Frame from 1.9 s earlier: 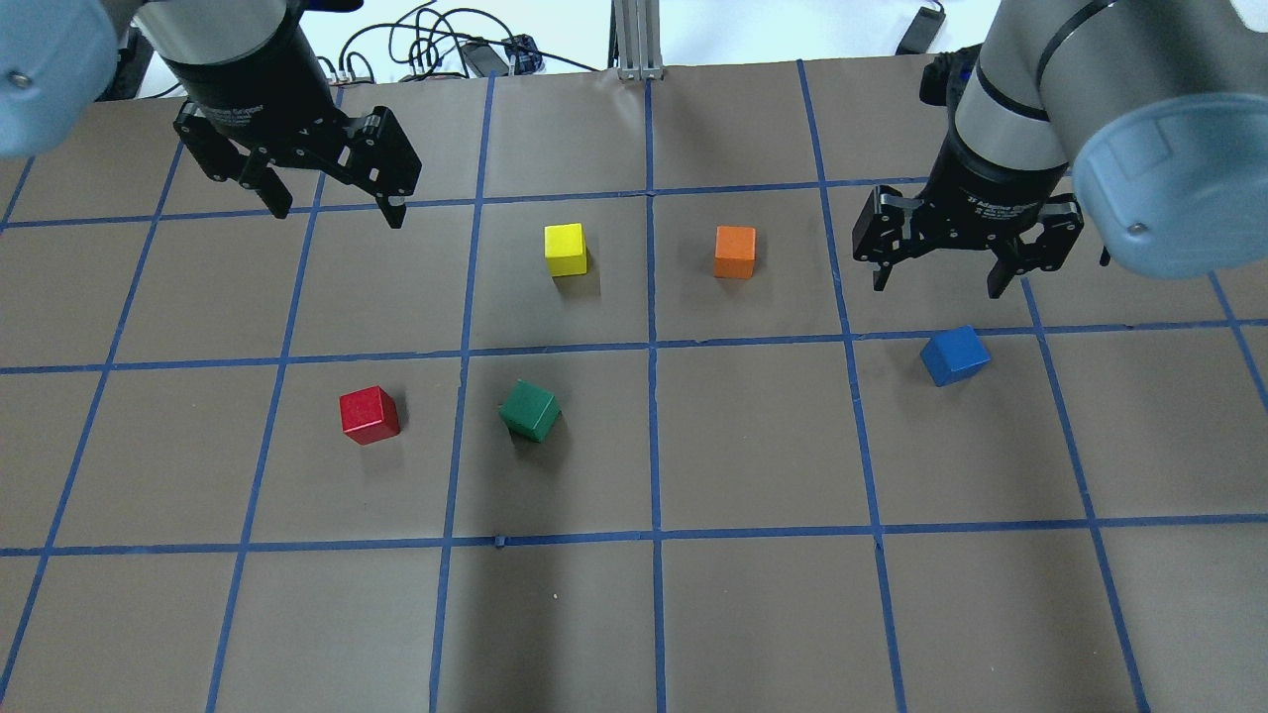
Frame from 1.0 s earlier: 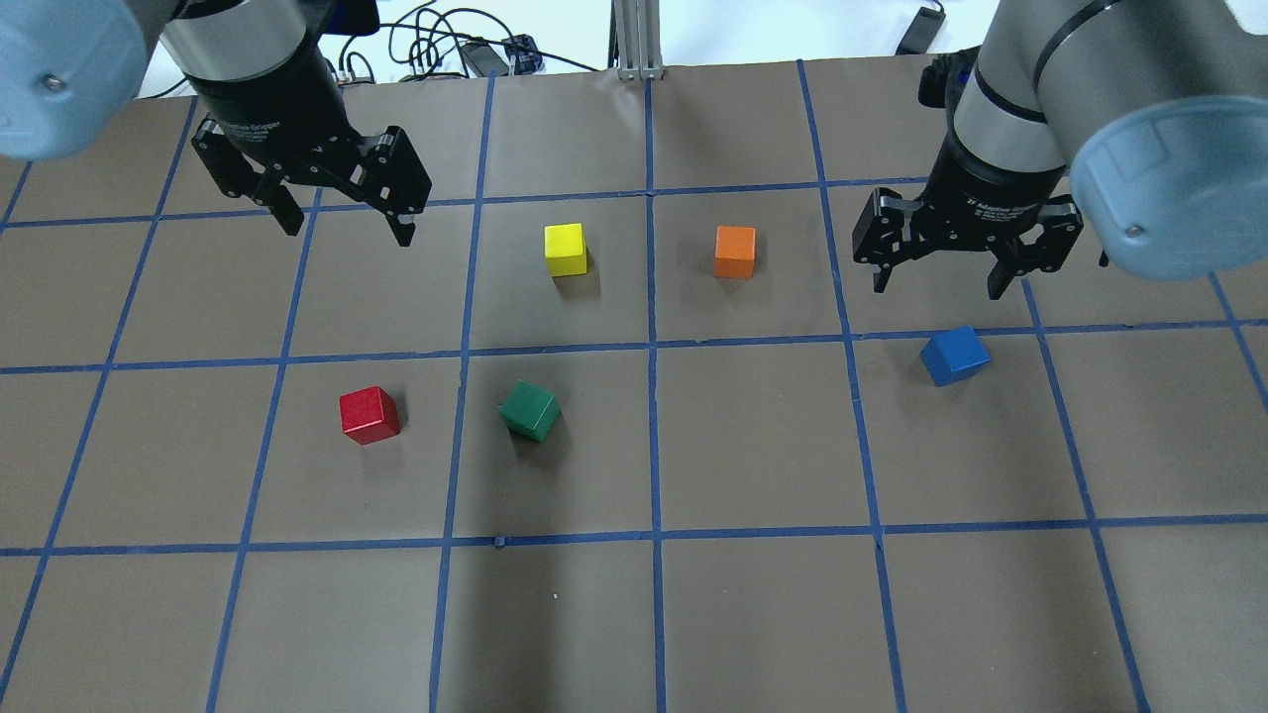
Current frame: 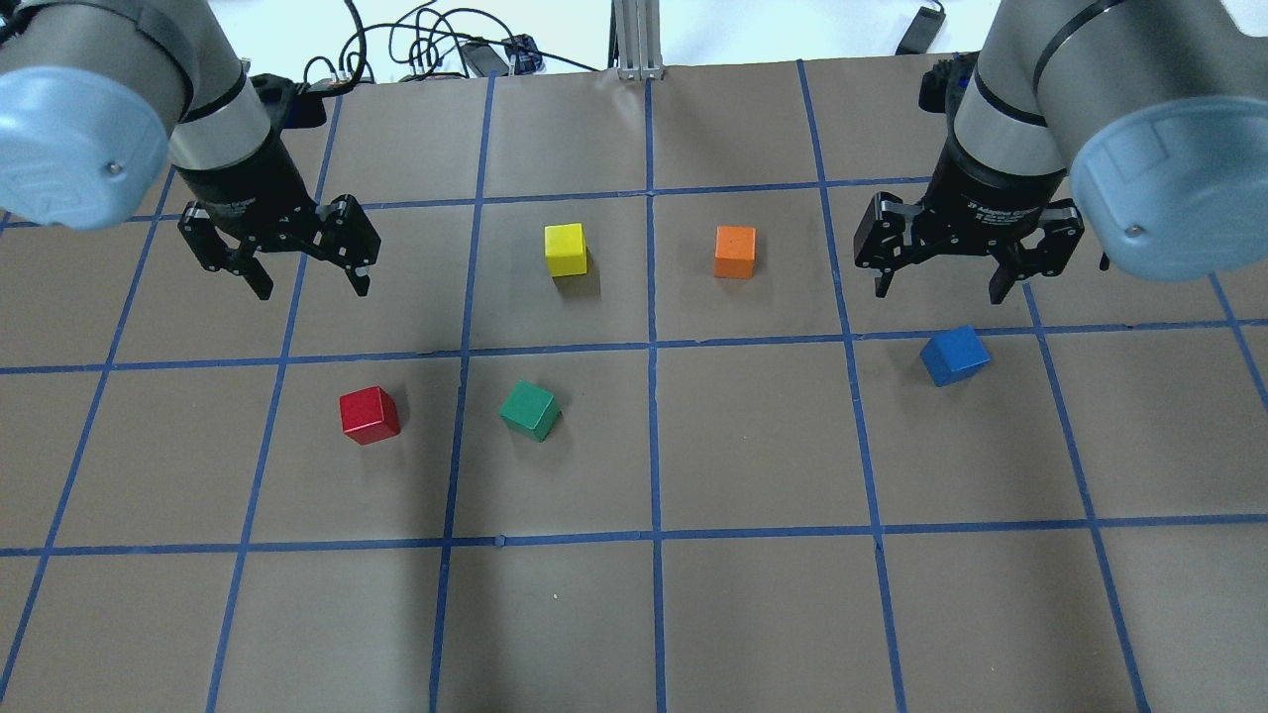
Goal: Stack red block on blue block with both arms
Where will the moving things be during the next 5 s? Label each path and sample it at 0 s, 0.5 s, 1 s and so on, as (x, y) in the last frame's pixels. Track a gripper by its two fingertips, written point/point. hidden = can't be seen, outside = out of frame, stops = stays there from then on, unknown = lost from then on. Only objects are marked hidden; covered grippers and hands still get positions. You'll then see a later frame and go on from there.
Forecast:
red block: (368, 414) (368, 414) (369, 413) (376, 399) (484, 324) (610, 318) (647, 338) stops
robot's left gripper: (277, 339)/(359, 329) (311, 404)/(385, 390) (337, 411)/(404, 398) (352, 394)/(392, 389) (457, 313)/(497, 311) (592, 309)/(634, 309) (619, 327)/(658, 329) (569, 291)/(638, 290) (463, 237)/(541, 236) (318, 231)/(415, 240) (246, 211)/(348, 220)
robot's right gripper: (870, 289)/(971, 296) (871, 296)/(971, 302) (870, 300)/(971, 307) (871, 299)/(971, 306) (871, 302)/(972, 309) (871, 306)/(970, 313) (870, 306)/(970, 313) (870, 303)/(970, 310) (875, 283)/(974, 288) (868, 269)/(965, 275) (800, 249)/(886, 256)

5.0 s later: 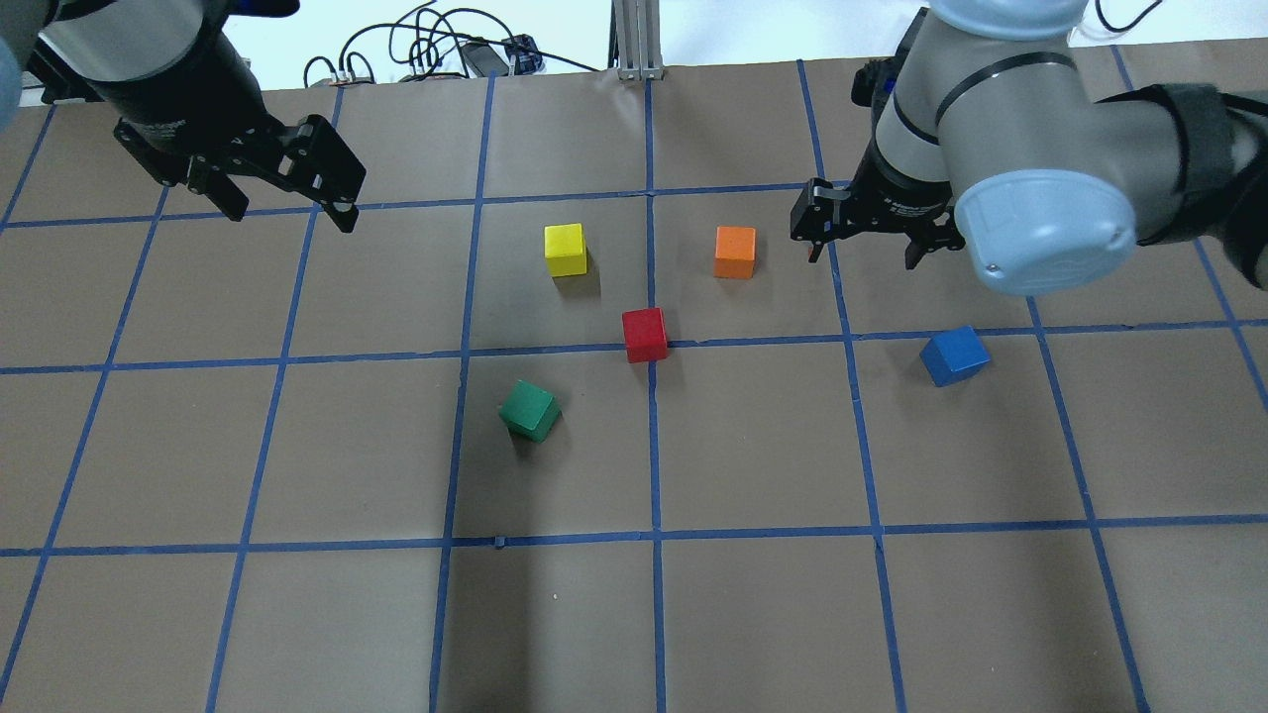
red block: (644, 335) (644, 335) (644, 335) (644, 335) (647, 336) (651, 338) (654, 333) (728, 270) (835, 259) (929, 290) (956, 308)
robot's left gripper: (247, 212)/(349, 221) (260, 206)/(362, 211) (277, 202)/(381, 205) (272, 196)/(376, 199) (271, 197)/(376, 200) (257, 197)/(363, 205) stops
robot's right gripper: (806, 250)/(892, 257) (691, 271)/(767, 267) (638, 295)/(709, 288) (623, 310)/(692, 304) (619, 323)/(684, 317) (622, 330)/(667, 327) (624, 322)/(664, 320) (684, 265)/(729, 266) (813, 249)/(859, 247) (894, 288)/(938, 282) (922, 306)/(963, 296)

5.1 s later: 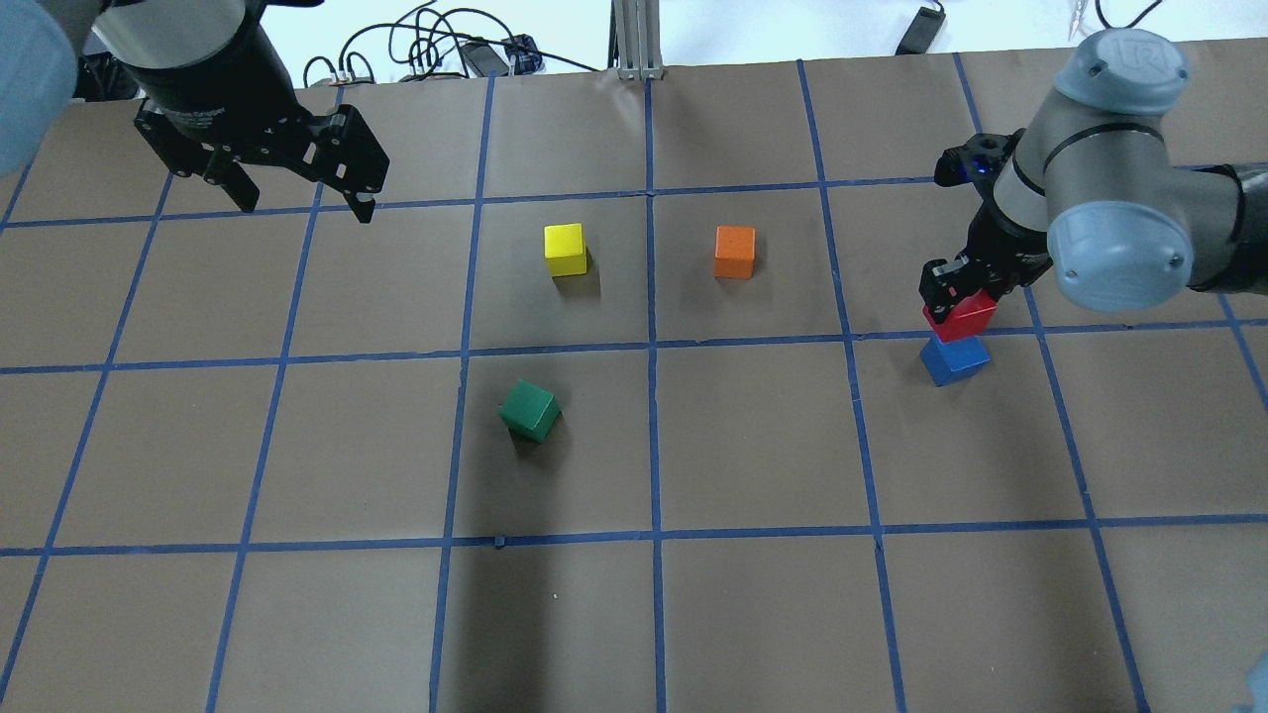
robot's right gripper: (923, 308)/(963, 298) (930, 318)/(971, 308) (930, 330)/(970, 320) (929, 331)/(969, 321) (928, 332)/(969, 322) (922, 328)/(989, 312) (936, 306)/(1012, 293) (912, 280)/(1000, 271) (834, 251)/(928, 247) (843, 226)/(941, 224) (892, 231)/(995, 234)

